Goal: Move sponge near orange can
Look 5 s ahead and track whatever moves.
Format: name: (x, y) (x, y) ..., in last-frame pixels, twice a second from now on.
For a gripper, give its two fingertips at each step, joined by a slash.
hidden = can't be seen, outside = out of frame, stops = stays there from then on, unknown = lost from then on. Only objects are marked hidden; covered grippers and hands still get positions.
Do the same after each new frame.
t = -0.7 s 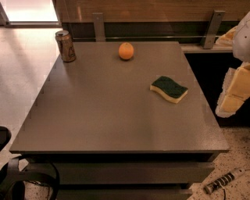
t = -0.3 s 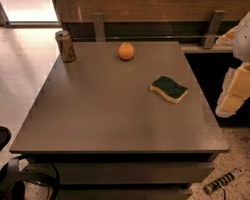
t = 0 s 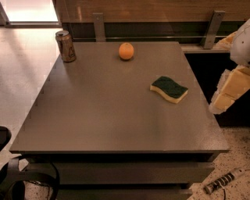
green and yellow sponge: (169, 89) (169, 89) (169, 89) (169, 89) (169, 89) (169, 89) (169, 89) (168, 87) (168, 86) (168, 83) (166, 81)
robot gripper: (213, 110)/(218, 45) (202, 106)/(219, 51) (189, 99)/(214, 53) (178, 93)/(207, 53) (174, 93)/(202, 55) (170, 96)/(196, 61) (163, 101)/(187, 72) (162, 99)/(184, 75) (161, 96)/(180, 77) (163, 91)/(178, 77) (162, 90)/(175, 77)

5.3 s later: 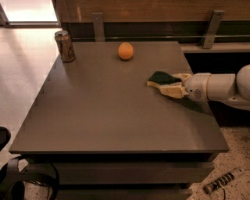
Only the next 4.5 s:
green and yellow sponge: (164, 80) (147, 72) (121, 64) (107, 61) (97, 60) (89, 61) (85, 63) (81, 65) (80, 64) (81, 69)
robot gripper: (161, 89)/(173, 76) (143, 79)/(156, 66) (119, 71)/(132, 58) (104, 68)/(118, 54) (94, 67)/(108, 54) (86, 67)/(100, 55) (82, 69)/(96, 57) (78, 71)/(91, 58) (77, 70)/(91, 57) (72, 77)/(96, 58)

